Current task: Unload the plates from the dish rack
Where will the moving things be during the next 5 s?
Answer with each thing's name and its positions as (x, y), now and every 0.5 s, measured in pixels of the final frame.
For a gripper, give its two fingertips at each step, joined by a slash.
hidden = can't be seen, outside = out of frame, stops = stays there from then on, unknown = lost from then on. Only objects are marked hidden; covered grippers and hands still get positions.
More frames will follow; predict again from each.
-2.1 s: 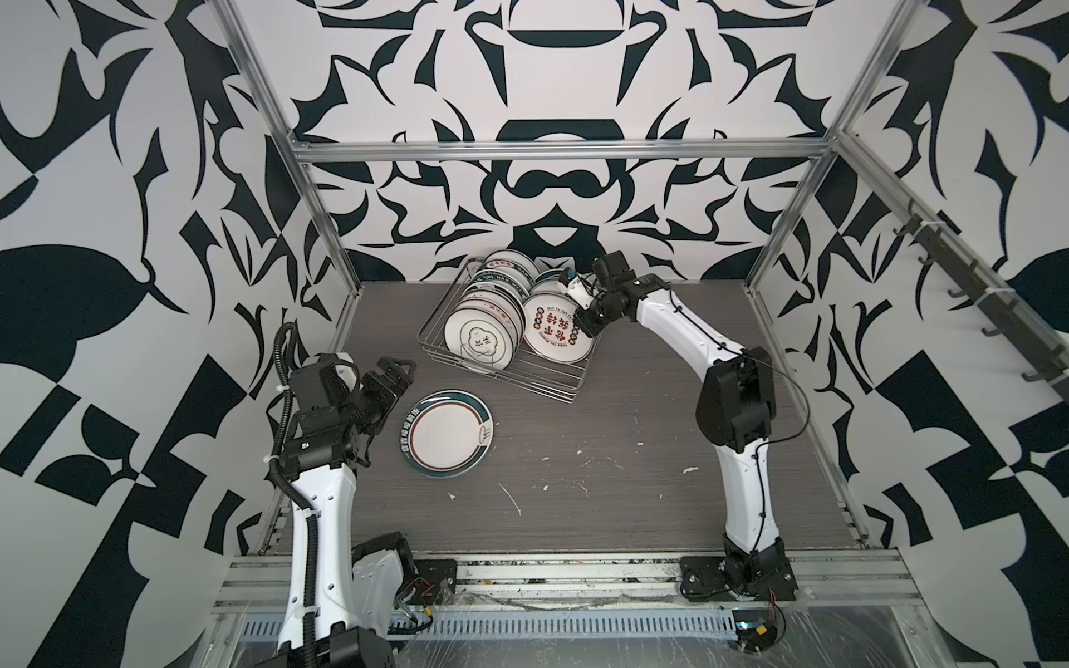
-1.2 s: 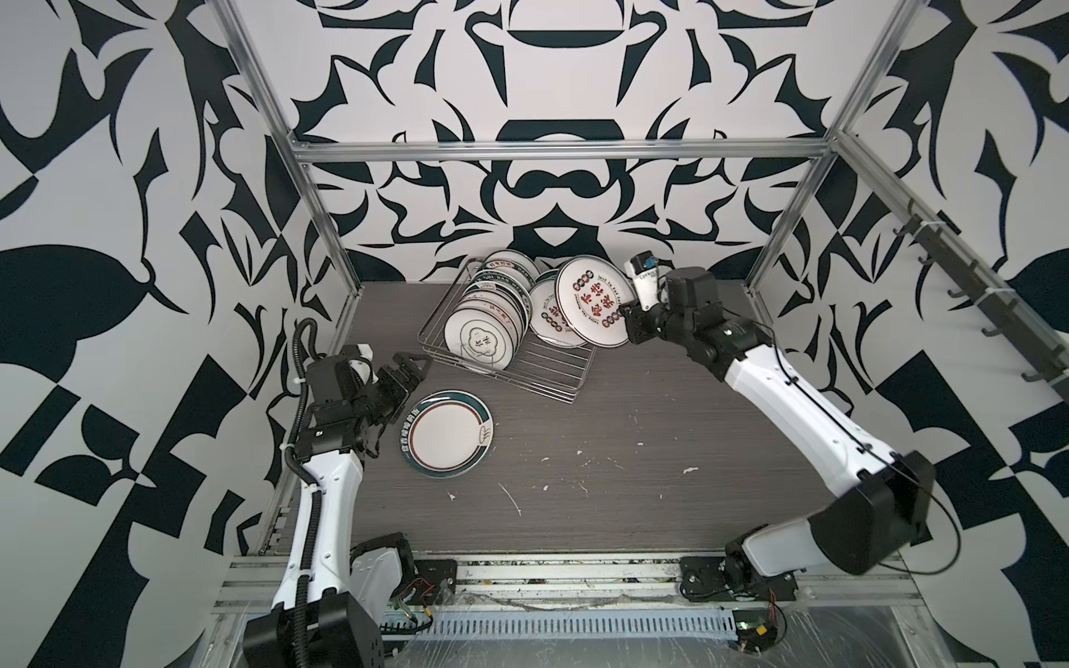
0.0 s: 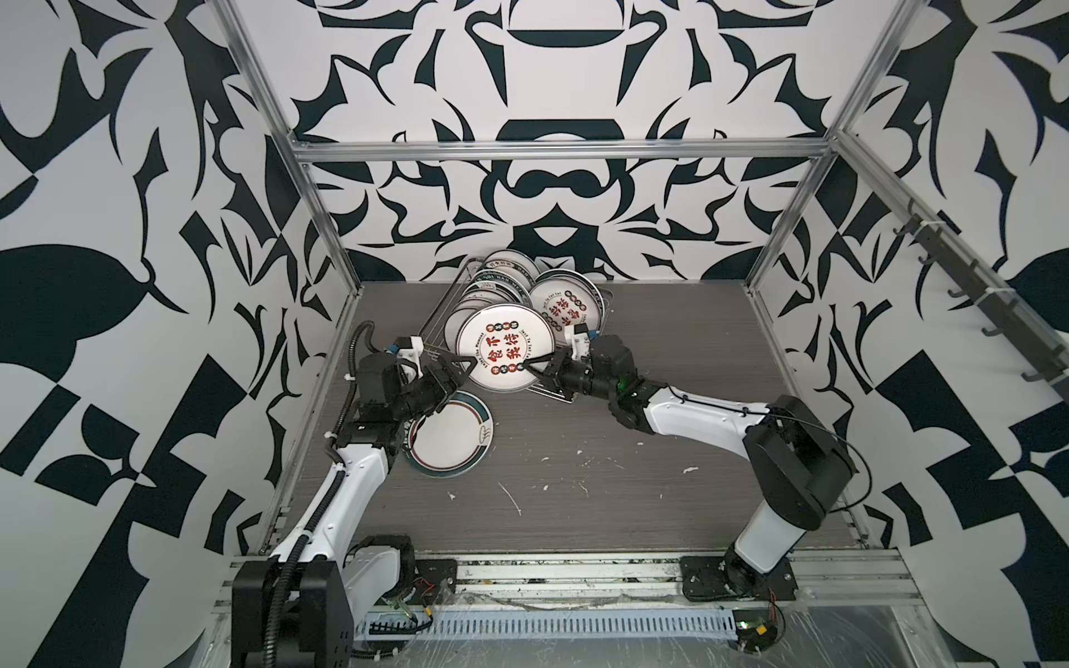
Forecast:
white plate with red characters: (504, 347) (489, 355) (473, 366) (441, 400) (432, 428) (434, 438) (438, 439) (443, 436) stops
robot's left gripper: (460, 379)/(475, 360) (468, 375)/(472, 370) (461, 384)/(463, 382) (424, 418)/(425, 415) (419, 446)/(420, 443) (421, 457)/(423, 453) (417, 463)/(424, 449) (415, 469)/(426, 444) (414, 472)/(429, 440) (412, 472)/(432, 430) (399, 449)/(422, 409)
robot's right gripper: (524, 363)/(526, 366) (506, 372)/(507, 374) (500, 375)/(510, 383) (555, 335)/(580, 331) (581, 344)/(608, 335) (582, 344)/(609, 334) (580, 347)/(607, 337) (582, 350)/(609, 341) (581, 350)/(607, 341) (581, 350)/(606, 340) (588, 308)/(612, 301)

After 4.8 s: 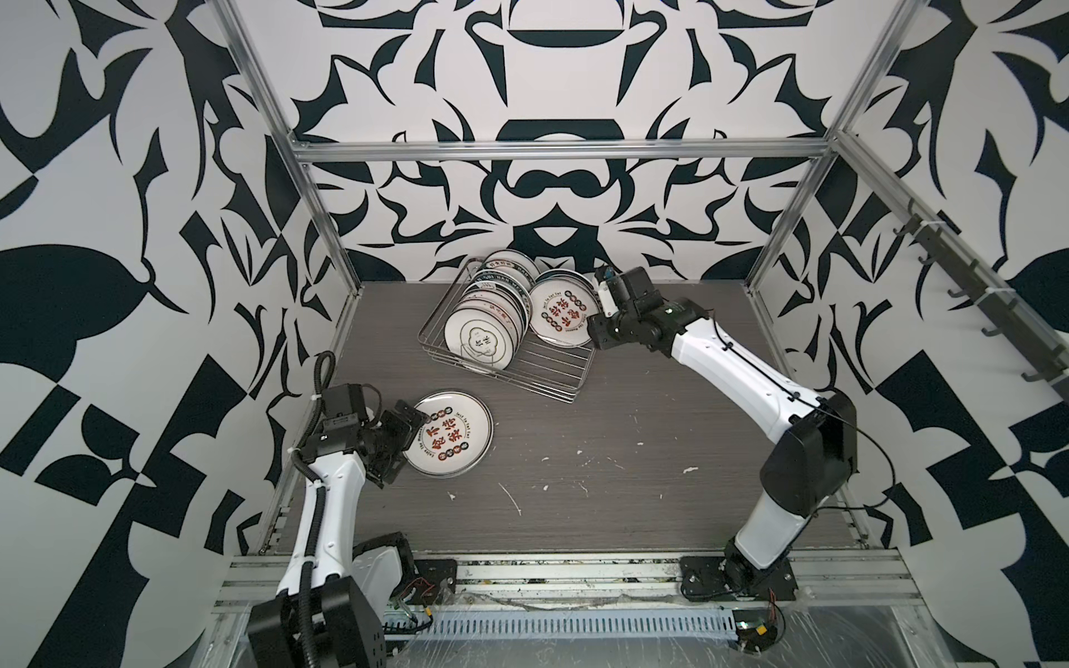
white plate with red characters: (565, 312) (565, 312) (565, 312) (565, 312) (565, 312) (565, 312) (564, 312) (562, 313) (560, 310) (570, 297) (574, 293)
robot's left gripper: (406, 458)/(427, 417) (394, 446)/(419, 406) (390, 438)/(415, 399) (390, 433)/(414, 394) (392, 434)/(415, 395) (392, 431)/(415, 393) (395, 434)/(417, 396) (395, 435)/(418, 397) (396, 440)/(419, 402) (396, 438)/(418, 400) (404, 422)/(424, 387)
robot's right gripper: (589, 331)/(614, 324) (575, 296)/(595, 289) (569, 300)/(588, 292) (567, 308)/(583, 301) (575, 296)/(591, 288) (579, 300)/(595, 293) (577, 300)/(589, 295) (578, 311)/(584, 309) (580, 313)/(582, 312) (595, 294)/(598, 293) (605, 300)/(608, 299)

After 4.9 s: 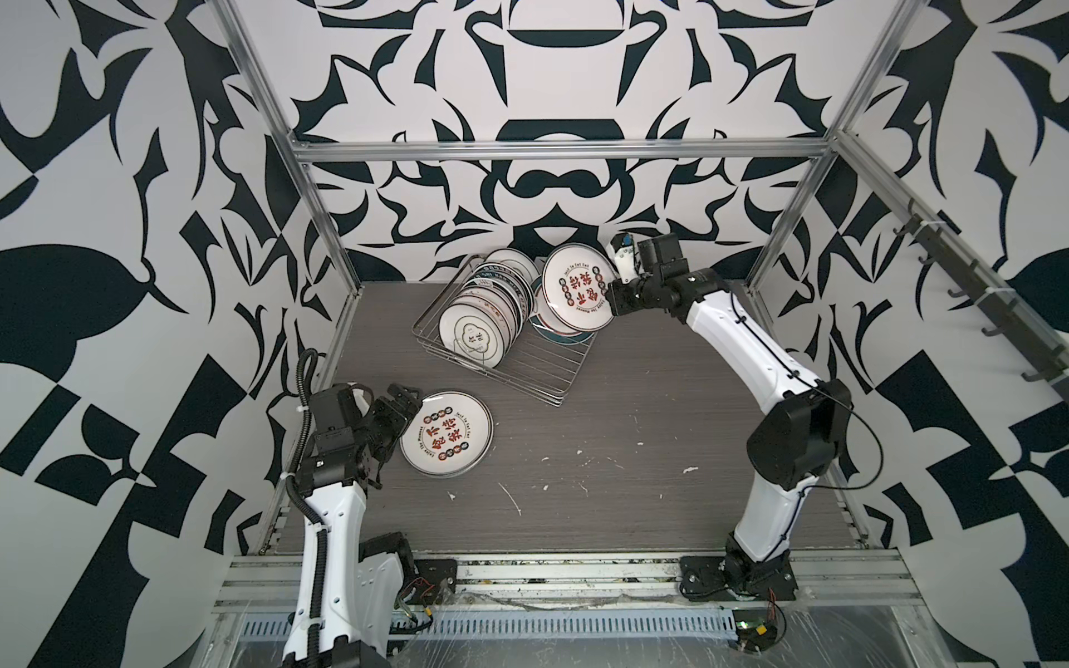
white plate with red characters: (580, 287) (551, 316) (481, 356) (464, 366) (457, 374) (456, 379) (443, 403) (436, 434) stops
robot's left gripper: (399, 428)/(421, 392) (423, 410)/(437, 379) (432, 411)/(444, 382) (434, 404)/(442, 385) (439, 395)/(441, 390) (437, 399)/(439, 397) (420, 433)/(421, 430) (418, 454)/(420, 450) (419, 456)/(420, 452) (415, 464)/(421, 448) (413, 468)/(423, 444)
robot's right gripper: (605, 296)/(608, 295) (570, 335)/(572, 337) (505, 373)/(507, 374) (487, 385)/(489, 387) (482, 389)/(485, 392) (490, 378)/(506, 383) (562, 345)/(587, 341) (583, 349)/(607, 344) stops

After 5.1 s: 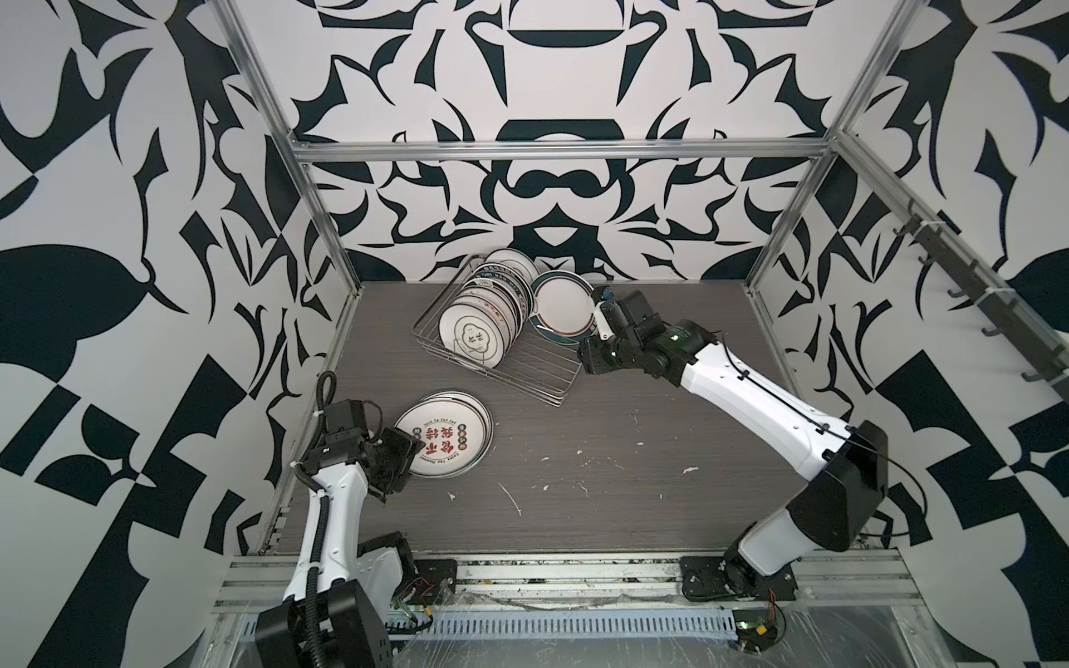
green-rimmed plate: (565, 307) (565, 307) (565, 307) (565, 307) (565, 307) (565, 307) (565, 307) (565, 307) (568, 301) (588, 282) (573, 301)
robot's left gripper: (413, 469)/(423, 444) (416, 469)/(429, 441) (416, 474)/(435, 433) (409, 459)/(430, 418) (404, 445)/(427, 407) (402, 441)/(425, 403) (404, 441)/(427, 403) (404, 440)/(427, 402) (401, 445)/(424, 407) (399, 448)/(422, 410) (406, 442)/(426, 404)
robot's right gripper: (578, 355)/(603, 349) (577, 356)/(601, 350) (576, 358)/(600, 352) (574, 330)/(598, 323) (581, 298)/(602, 290) (579, 302)/(598, 294) (578, 306)/(587, 302) (582, 306)/(584, 305) (588, 303)/(590, 301) (609, 282)/(612, 281) (627, 282)/(630, 283)

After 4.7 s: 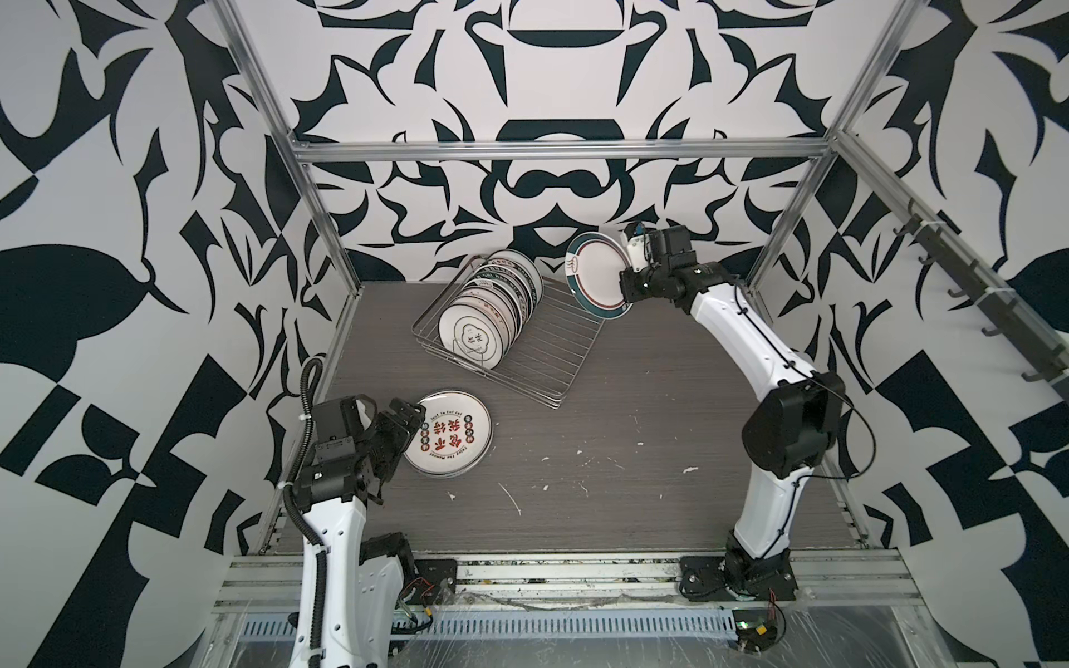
green-rimmed plate: (600, 276) (556, 318) (507, 356) (473, 377) (462, 385) (458, 386) (439, 411) (436, 449) (436, 450) (438, 449) (443, 438)
robot's left gripper: (401, 447)/(423, 409) (413, 433)/(431, 397) (432, 423)/(442, 391) (437, 411)/(443, 388) (440, 402)/(441, 397) (437, 401)/(438, 398) (415, 426)/(417, 423) (412, 464)/(414, 460) (414, 469)/(415, 466) (413, 473)/(418, 463) (412, 474)/(421, 456)
robot's right gripper: (621, 281)/(624, 280) (601, 316)/(604, 317) (527, 372)/(529, 374) (496, 394)/(498, 395) (482, 401)/(485, 404) (474, 390)/(490, 397) (513, 356)/(535, 348) (514, 353)/(534, 341) stops

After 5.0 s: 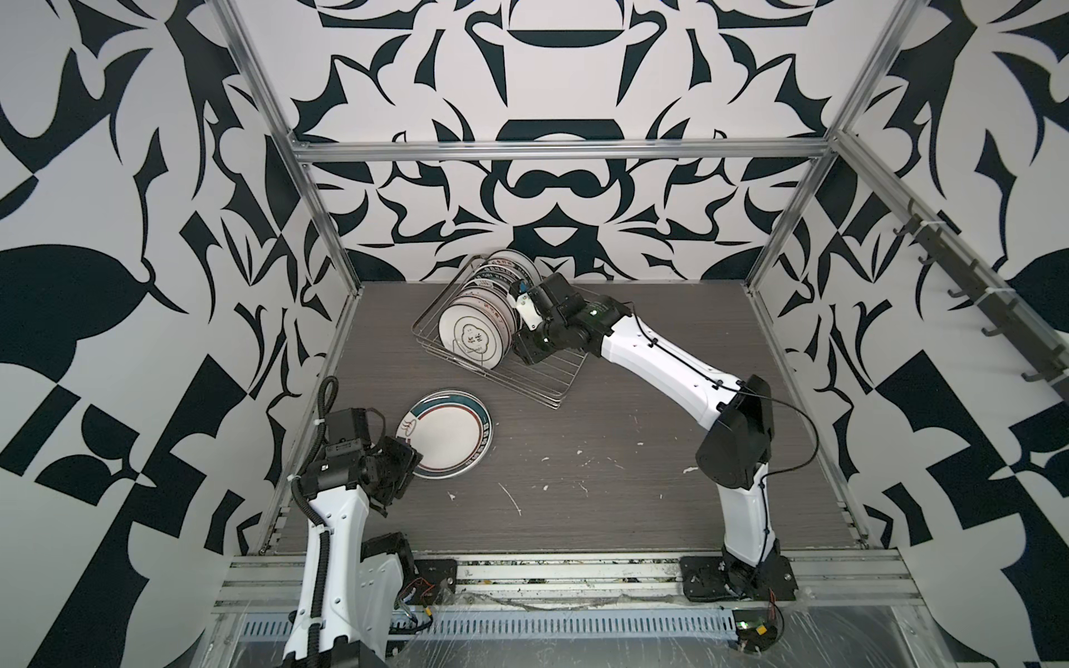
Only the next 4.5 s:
white plate with black emblem: (471, 337) (471, 337) (471, 337) (471, 337) (471, 337) (471, 336) (479, 318) (530, 320) (582, 356) (594, 395)
robot's left gripper: (412, 474)/(421, 456) (409, 471)/(423, 443) (394, 433)/(413, 401) (381, 422)/(405, 384) (380, 422)/(402, 383) (383, 425)/(407, 388) (384, 426)/(409, 390) (408, 405)/(430, 373) (483, 400)/(511, 383) (538, 410)/(566, 401)
robot's right gripper: (513, 349)/(533, 338) (513, 351)/(532, 339) (497, 348)/(514, 335) (484, 333)/(501, 321) (482, 334)/(488, 329) (485, 334)/(487, 332) (493, 318)/(496, 316) (537, 311)/(540, 309) (616, 358)/(620, 358) (611, 414)/(613, 415)

